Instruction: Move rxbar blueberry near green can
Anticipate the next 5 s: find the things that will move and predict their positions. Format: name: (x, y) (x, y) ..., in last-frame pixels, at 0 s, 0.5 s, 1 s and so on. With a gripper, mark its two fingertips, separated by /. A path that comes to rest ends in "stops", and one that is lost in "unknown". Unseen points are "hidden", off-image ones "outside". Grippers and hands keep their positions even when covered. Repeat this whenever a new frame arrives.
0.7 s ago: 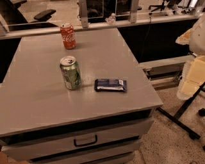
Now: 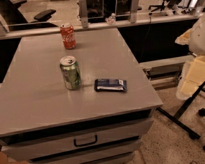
dark blue rxbar blueberry bar: (111, 85) (111, 85) (111, 85) (111, 85) (111, 85) (111, 85) (111, 85) (106, 88) (101, 89) (95, 90) (90, 91)
robot gripper: (176, 41)/(180, 97) (159, 47)/(165, 98) (147, 52)/(153, 99) (139, 56)/(143, 100) (130, 61)/(134, 101) (121, 69)/(123, 100) (113, 77)/(113, 99) (110, 79)/(110, 93) (104, 81)/(105, 88) (98, 81)/(99, 84) (94, 80)/(94, 85)

